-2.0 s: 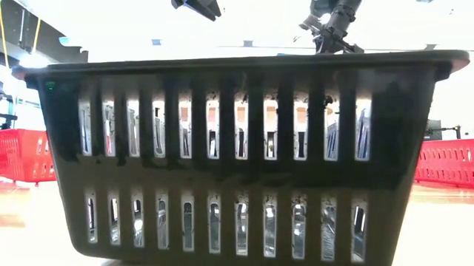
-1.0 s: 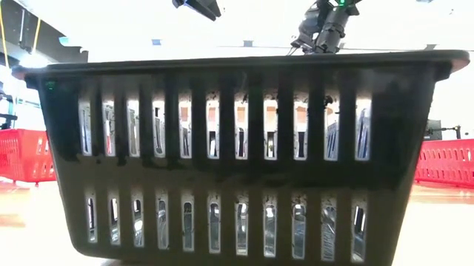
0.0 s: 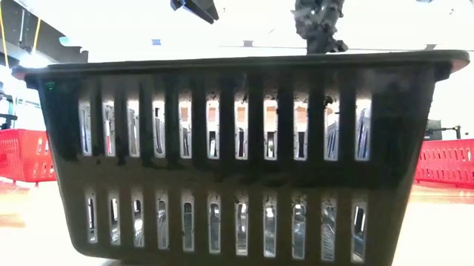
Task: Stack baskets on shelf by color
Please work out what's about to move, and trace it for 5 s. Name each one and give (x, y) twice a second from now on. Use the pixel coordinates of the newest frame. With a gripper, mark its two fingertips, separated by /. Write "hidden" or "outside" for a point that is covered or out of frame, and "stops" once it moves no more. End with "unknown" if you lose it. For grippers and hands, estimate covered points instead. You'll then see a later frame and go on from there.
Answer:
robot's left gripper: (213, 23)/(217, 21) (204, 31)/(209, 27) (189, 15)/(195, 11) (184, 6)/(190, 1) (184, 6)/(190, 1) (156, 32)/(162, 28) (126, 66)/(133, 64) (78, 94)/(86, 93) (57, 122)/(67, 121) (46, 140)/(55, 141) (47, 145)/(51, 146)
robot's right gripper: (308, 63)/(311, 65) (307, 54)/(308, 57) (305, 62)/(305, 65) (302, 77)/(303, 79) (298, 81)/(299, 82) (297, 51)/(298, 54) (289, 22)/(290, 24) stops

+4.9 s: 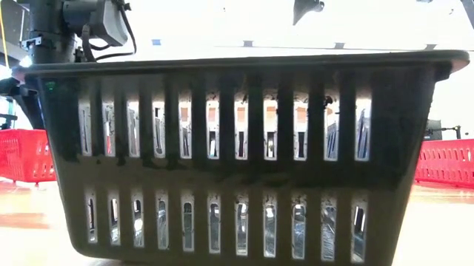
red plastic basket: (46, 155) (60, 143) (81, 119) (131, 55) (178, 22) (189, 37) (195, 55) hidden hidden hidden hidden
robot's left gripper: (45, 145)/(51, 146) (54, 144)/(54, 144) (82, 107)/(82, 107) (127, 53)/(127, 53) (160, 20)/(160, 20) (174, 25)/(174, 25) (178, 51)/(178, 51) (178, 64)/(178, 64) (181, 73)/(181, 73) (178, 79)/(181, 77) (178, 79)/(181, 77)

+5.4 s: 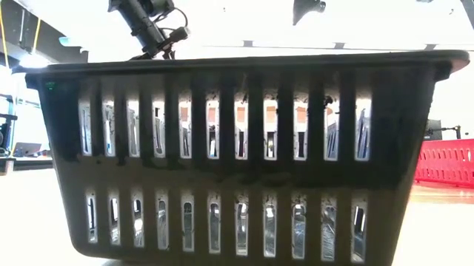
robot's left gripper: (175, 81)/(179, 79) (174, 81)/(177, 80) (176, 89)/(180, 87) (181, 85)/(182, 85) (182, 75)/(182, 75) (178, 74)/(178, 74) (180, 84)/(180, 84) (179, 86)/(182, 85) (176, 81)/(181, 78) (164, 84)/(168, 82) (165, 86)/(170, 85)

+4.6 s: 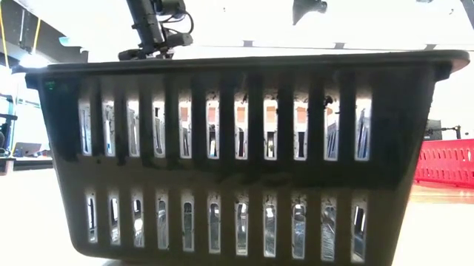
black plastic basket: (240, 157) (240, 157) (240, 157) (240, 157) (240, 157) (240, 157) (240, 157) (240, 157) (240, 157) (260, 139) (250, 73)
robot's left gripper: (165, 84)/(169, 83) (165, 86)/(170, 85) (162, 83)/(167, 82) (158, 40)/(161, 38) (147, 18)/(148, 13) outside outside stops
robot's right gripper: (291, 21)/(293, 24) (291, 21)/(293, 24) (291, 20)/(292, 22) outside outside outside outside (327, 25)/(368, 38) (333, 143)/(381, 145) (372, 186)/(375, 186) (310, 84)/(310, 84)

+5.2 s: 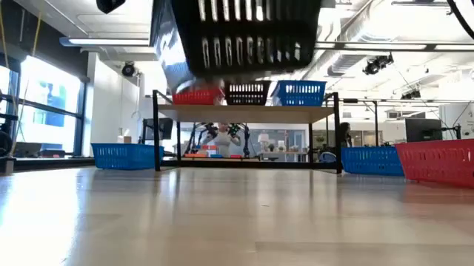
black plastic basket: (237, 35) (224, 18) (239, 27) (247, 39) (262, 51) (280, 43) (290, 27) (279, 23) (257, 32) (246, 51) (247, 63)
robot's left gripper: outside (148, 4)/outside (148, 4)/outside (149, 11)/(151, 7) (152, 25)/(154, 23) (147, 34)/(150, 33) (146, 37)/(149, 36) (152, 31)/(155, 30) (154, 40)/(156, 39) (153, 44)/(156, 43) (153, 44)/(155, 44)
robot's right gripper: (279, 53)/(279, 53) (253, 31)/(253, 31) (263, 29)/(263, 29) (269, 39)/(269, 39) (280, 49)/(280, 49) (290, 34)/(290, 34) (312, 30)/(312, 30) (285, 28)/(285, 28) (261, 35)/(261, 35) (259, 57)/(259, 57) (265, 69)/(265, 69)

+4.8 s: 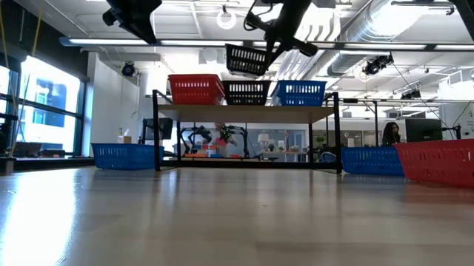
black plastic basket: (247, 60) (247, 68) (247, 74) (247, 74) (247, 74) (246, 83) (245, 90) stops
robot's left gripper: (153, 44)/(156, 43) (152, 44)/(155, 44) (152, 44)/(155, 44) (152, 44)/(155, 44) (153, 44)/(156, 44) (153, 44)/(156, 44) (153, 45)/(155, 44) (133, 59)/(135, 58) (110, 79)/(108, 78) (96, 105)/(94, 105) (105, 117)/(100, 118)
robot's right gripper: (265, 68)/(265, 68) (263, 77)/(263, 77) (265, 79)/(265, 79) (266, 79)/(266, 79) (265, 79)/(265, 79) (262, 78)/(267, 80) (264, 70)/(270, 72) (266, 58)/(271, 61) (277, 36)/(281, 39) (279, 31)/(283, 34) (277, 27)/(281, 31)

